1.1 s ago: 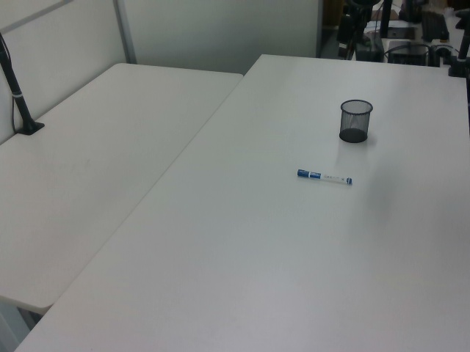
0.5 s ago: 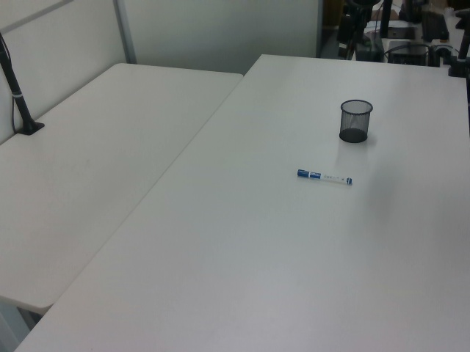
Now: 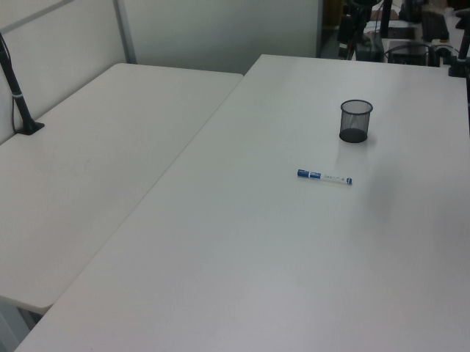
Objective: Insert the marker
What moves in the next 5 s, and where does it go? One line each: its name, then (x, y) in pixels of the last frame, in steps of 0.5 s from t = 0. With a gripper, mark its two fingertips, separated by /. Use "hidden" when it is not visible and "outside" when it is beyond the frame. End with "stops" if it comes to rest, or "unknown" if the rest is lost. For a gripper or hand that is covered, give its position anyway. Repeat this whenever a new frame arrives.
blue and white marker: (325, 177) (325, 177) (325, 177) (325, 177) (325, 177) (325, 177) (324, 165) (328, 127) (341, 82) (347, 82) (347, 82)
gripper: (355, 43)/(343, 56) (349, 58)/(346, 74) (327, 109)/(326, 128) (306, 142)/(302, 161) (306, 161)/(301, 178) (307, 169)/(303, 183) (303, 171)/(301, 175) (308, 106)/(306, 109) (326, 70)/(323, 73) (329, 75)/(327, 77) (331, 71)/(330, 74)

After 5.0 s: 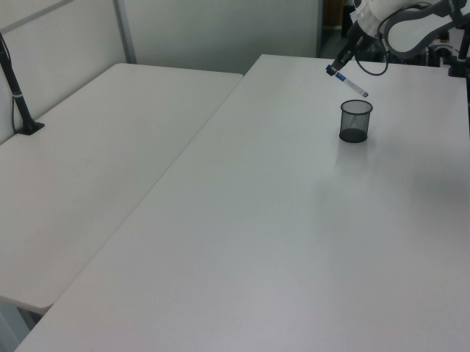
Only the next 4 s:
blue and white marker: (347, 81) (347, 92) (344, 96) (346, 104) (352, 114) stops
gripper: (331, 71)/(329, 74) (331, 82)/(329, 85) (328, 86)/(326, 89) (327, 85)/(323, 92) (328, 76)/(320, 87) (347, 49)/(333, 61) (363, 47)/(343, 57) (368, 38)/(352, 50) (363, 30)/(349, 42)

